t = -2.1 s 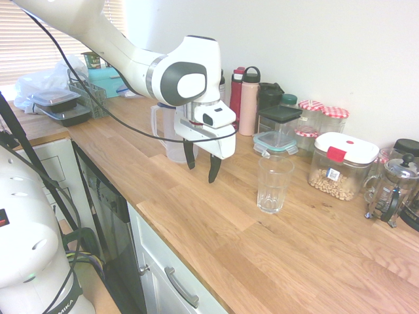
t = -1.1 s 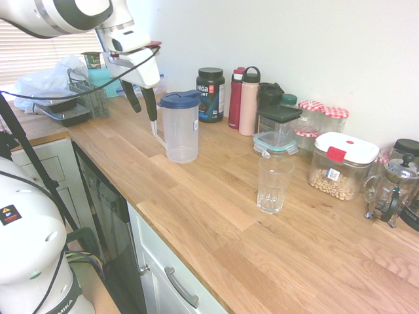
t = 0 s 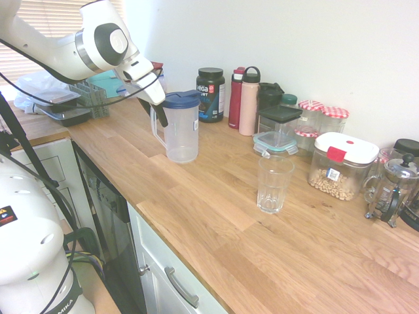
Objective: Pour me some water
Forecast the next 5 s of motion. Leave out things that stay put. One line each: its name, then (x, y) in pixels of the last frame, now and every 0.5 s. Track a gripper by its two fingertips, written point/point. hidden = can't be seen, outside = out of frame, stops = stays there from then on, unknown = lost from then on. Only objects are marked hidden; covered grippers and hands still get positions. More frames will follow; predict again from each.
clear pitcher with blue lid: (179, 126) (181, 125) (181, 124) (184, 123) (190, 137) (220, 159) (263, 166) (307, 173) (319, 175) (313, 186) (322, 180)
gripper: (166, 122)/(156, 116) (165, 121)/(160, 118) (165, 120)/(164, 120) (166, 110)/(164, 109) (175, 129)/(171, 128) (225, 165)/(220, 164) (311, 161)/(306, 160) (325, 143)/(320, 143) (320, 137)/(316, 138) (312, 146)/(307, 148) (323, 128)/(317, 129)

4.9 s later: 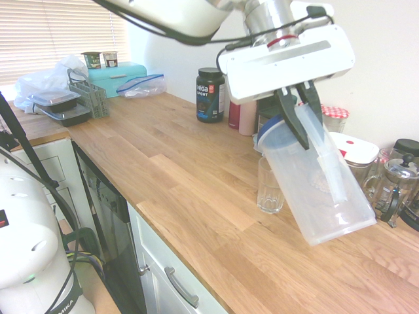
clear pitcher with blue lid: (315, 177) (341, 188) (329, 189) (308, 205) (242, 186) (190, 141) (177, 124) (178, 122) (180, 121) (176, 122) (175, 121)
gripper: (314, 138)/(309, 140) (348, 157)/(341, 157) (316, 173)/(310, 172) (293, 194)/(288, 192) (228, 182)/(224, 180) (169, 132)/(166, 132) (168, 105)/(165, 105) (173, 107)/(170, 107) (166, 114)/(164, 113) (161, 117)/(159, 116) (160, 118)/(158, 117)

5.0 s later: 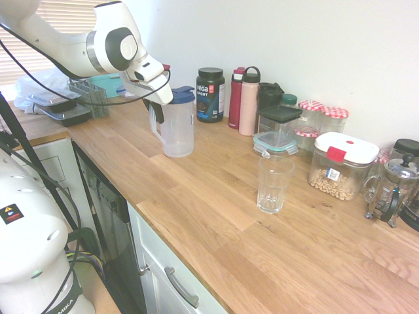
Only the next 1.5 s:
gripper: (160, 118)/(158, 117) (161, 118)/(160, 118) (161, 124)/(155, 121) (150, 127)/(135, 125)

